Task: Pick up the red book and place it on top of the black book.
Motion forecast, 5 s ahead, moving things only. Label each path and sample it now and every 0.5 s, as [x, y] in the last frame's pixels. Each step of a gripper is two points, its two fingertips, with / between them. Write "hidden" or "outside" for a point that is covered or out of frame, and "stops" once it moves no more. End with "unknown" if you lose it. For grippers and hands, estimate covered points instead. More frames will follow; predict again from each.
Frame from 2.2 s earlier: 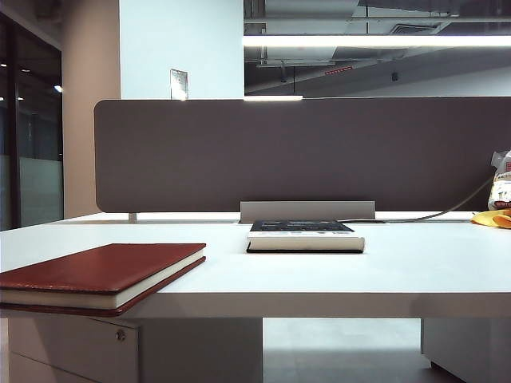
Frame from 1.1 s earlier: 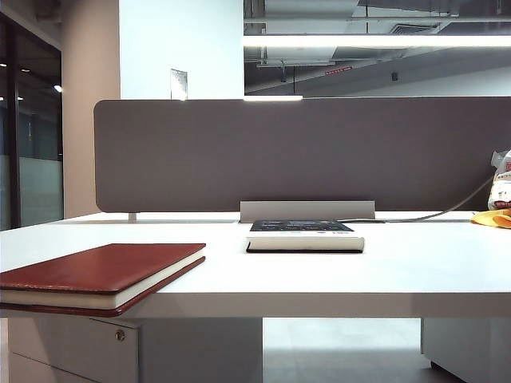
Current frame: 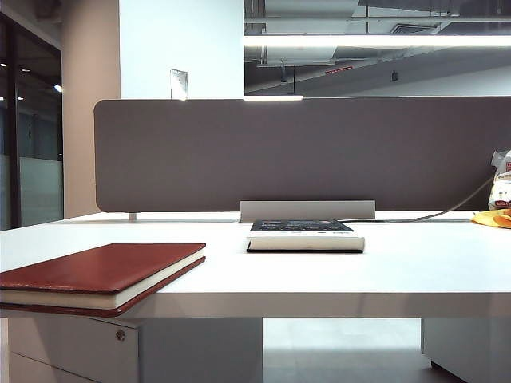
robot's left gripper: outside outside outside outside outside outside outside outside outside/[4, 216] outside outside/[8, 244]

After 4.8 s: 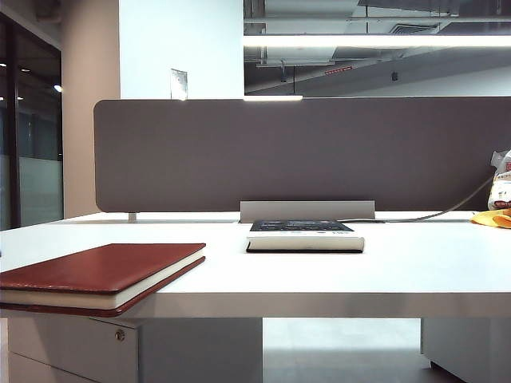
red book: [104, 274] [104, 274] [104, 274] [104, 274] [107, 272] [123, 260] [142, 197] [205, 151] [234, 162] [252, 180] [278, 197]
robot's left gripper: outside outside/[19, 257] outside/[37, 259] outside/[40, 265] [12, 309]/[38, 273] [42, 265]/[48, 255] [73, 180]/[75, 170] [158, 150]/[159, 141] [208, 151]/[209, 143] [226, 173]/[228, 167] [254, 191]/[256, 185]

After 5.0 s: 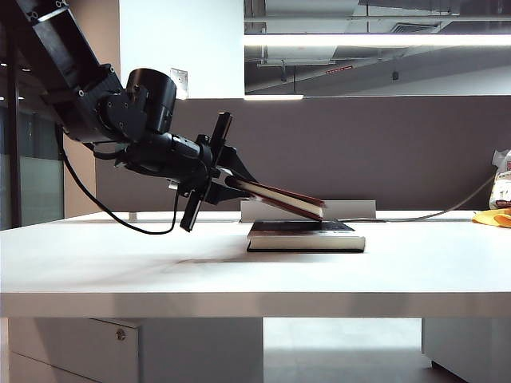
red book: [279, 198] [287, 203] [288, 213] [294, 210] [295, 212] [294, 219] [294, 220] [293, 220] stops
robot's left gripper: [255, 192]/[257, 185] [263, 198]/[265, 192] [263, 214]/[265, 208] [273, 208]/[275, 202] [273, 208]/[276, 202] [269, 226]/[279, 205] [266, 230]/[276, 210] [258, 219]/[272, 204] [237, 236]/[267, 210] [215, 236]/[248, 219] [264, 210]/[265, 210]

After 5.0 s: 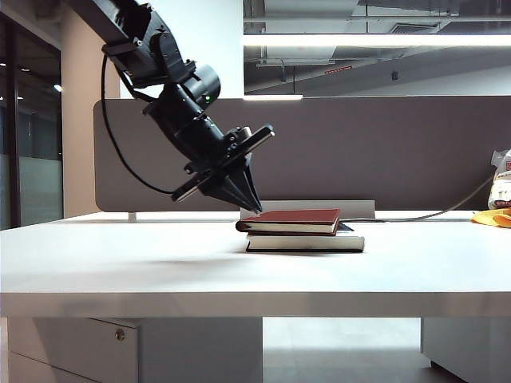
robot's left gripper: [259, 211]/[262, 209] [291, 208]/[291, 208] [319, 215]/[320, 215] [322, 225]/[323, 224] [324, 233]/[325, 233] [335, 220]/[336, 219] [337, 226]/[338, 226] [351, 213]/[352, 213] [318, 154]/[319, 153] [259, 126]/[260, 126] [221, 71]/[222, 71]

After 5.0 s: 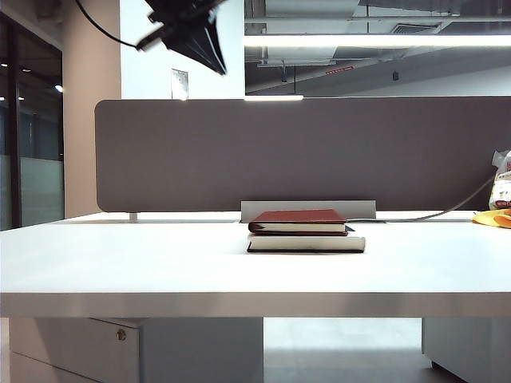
robot's left gripper: [222, 72]/[223, 72] [167, 27]/[168, 26] outside outside outside outside outside outside outside outside outside

